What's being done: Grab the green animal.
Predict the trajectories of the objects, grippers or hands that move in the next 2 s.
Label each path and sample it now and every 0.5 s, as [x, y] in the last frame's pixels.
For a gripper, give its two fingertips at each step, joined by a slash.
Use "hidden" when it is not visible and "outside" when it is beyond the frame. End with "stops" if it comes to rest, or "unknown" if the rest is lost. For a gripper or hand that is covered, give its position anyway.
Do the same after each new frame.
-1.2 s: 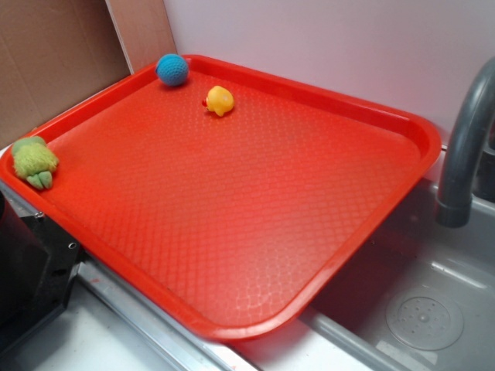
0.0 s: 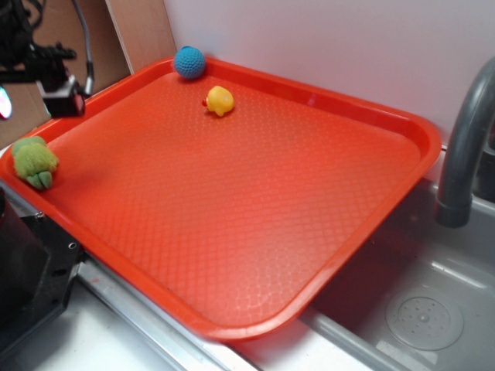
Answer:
green plush animal: [35, 162] [35, 162] [42, 149] [59, 119] [77, 89]
robot's right gripper: [6, 111]/[67, 109] [18, 149]/[75, 148] [2, 162]/[60, 167] [24, 162]/[67, 166] [81, 131]/[105, 133]

